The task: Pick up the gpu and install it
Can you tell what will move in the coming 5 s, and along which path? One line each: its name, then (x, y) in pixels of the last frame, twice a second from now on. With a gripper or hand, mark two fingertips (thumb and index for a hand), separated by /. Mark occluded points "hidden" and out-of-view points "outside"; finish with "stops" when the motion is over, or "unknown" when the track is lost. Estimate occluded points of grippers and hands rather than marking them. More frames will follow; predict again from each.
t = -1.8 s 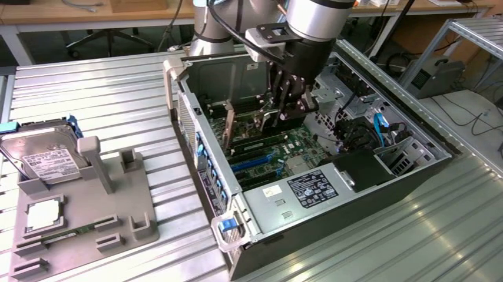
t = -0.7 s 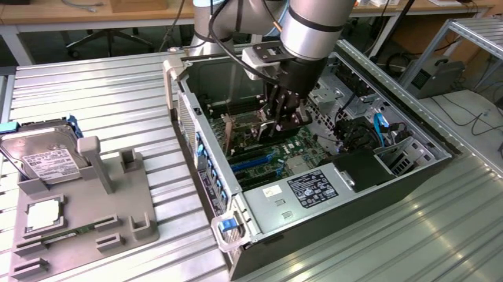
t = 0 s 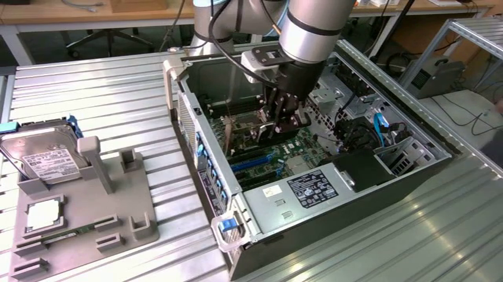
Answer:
graphics card with metal bracket: (261, 136) (260, 138) (260, 141) (258, 144) (257, 147) (256, 150) stops
black robot gripper: (275, 136)/(273, 131) (274, 137)/(273, 133) (272, 140)/(271, 135) (270, 144)/(268, 139) (267, 147)/(265, 143) (265, 151)/(263, 146) stops
human hand on the right: outside outside (452, 57)/(455, 63) (457, 41)/(458, 47) (462, 25)/(461, 30) (466, 13)/(464, 17) stops

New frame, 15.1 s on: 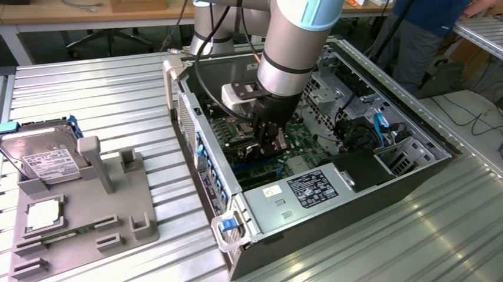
human hand on the right: (465, 13)/(464, 17) (465, 13)/(464, 17) (465, 13)/(464, 17) (465, 13)/(464, 17) (465, 13)/(464, 17) (465, 13)/(464, 17) (465, 12)/(463, 17) (467, 14)/(466, 20) (472, 20)/(473, 28) (480, 67)/(482, 74) (487, 99)/(491, 106)

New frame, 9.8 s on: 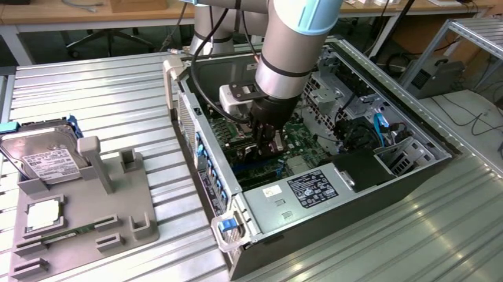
black robot gripper: (259, 157)/(258, 153) (259, 157)/(258, 153) (260, 159)/(257, 151) (260, 161)/(256, 148) (260, 161)/(256, 148) (260, 160)/(256, 147) (261, 155)/(257, 143) (262, 153)/(258, 141) stops

